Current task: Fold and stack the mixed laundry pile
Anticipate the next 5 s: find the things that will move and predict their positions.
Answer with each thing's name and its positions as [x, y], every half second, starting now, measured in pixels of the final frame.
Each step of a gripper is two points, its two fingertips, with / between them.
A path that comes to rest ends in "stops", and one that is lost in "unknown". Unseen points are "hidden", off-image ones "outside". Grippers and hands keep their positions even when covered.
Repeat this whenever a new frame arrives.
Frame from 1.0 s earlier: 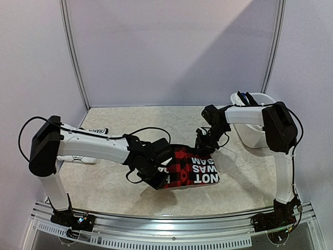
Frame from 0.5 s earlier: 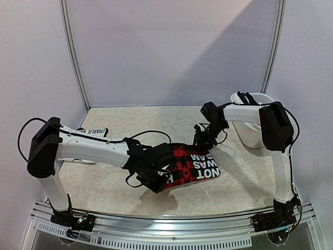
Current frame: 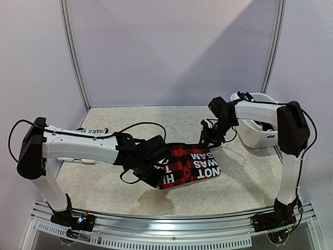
red and black plaid shirt with white lettering: [186, 165] [186, 165] [186, 165] [186, 165] [188, 162] [189, 161] [191, 164] [191, 166] [191, 166] [180, 165] [148, 156]
robot's left gripper: [155, 180]/[162, 183] [157, 177]/[166, 181] [142, 163]/[161, 164] [152, 167]/[165, 165] [166, 163]/[172, 161] [175, 160]/[175, 160] [170, 163]/[171, 163] [167, 164]/[168, 164] [166, 164]/[167, 164] [157, 162]/[158, 162] [132, 146]/[133, 146]
robot's right gripper: [199, 147]/[205, 149] [198, 151]/[204, 154] [200, 162]/[205, 164] [196, 164]/[202, 166] [199, 170]/[204, 172] [199, 170]/[203, 173] [203, 172]/[208, 174] [207, 172]/[212, 174] [211, 173]/[216, 175] [224, 173]/[230, 174] [222, 162]/[229, 164]

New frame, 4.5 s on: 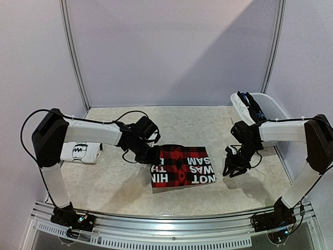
red and black plaid shirt with white lettering: [182, 166] [150, 156] [118, 147] [96, 140] [88, 136] [85, 136] [84, 141] [83, 142] stops
robot's left gripper: [159, 163]/[159, 163] [136, 148]/[137, 148] [110, 136]/[111, 137] [86, 122]/[87, 122] [79, 118]/[80, 118] [74, 118]/[75, 119] [71, 126]/[72, 127] [69, 130]/[70, 130] [60, 124]/[72, 133] [50, 116]/[68, 123] [39, 112]/[59, 113]
robot's right gripper: [224, 175]/[230, 176] [222, 163]/[229, 164] [221, 160]/[228, 161] [219, 158]/[225, 159] [219, 159]/[225, 160] [218, 159]/[224, 160] [217, 160]/[223, 162] [215, 158]/[221, 160] [214, 159]/[221, 161] [214, 159]/[220, 161] [212, 152]/[220, 155]

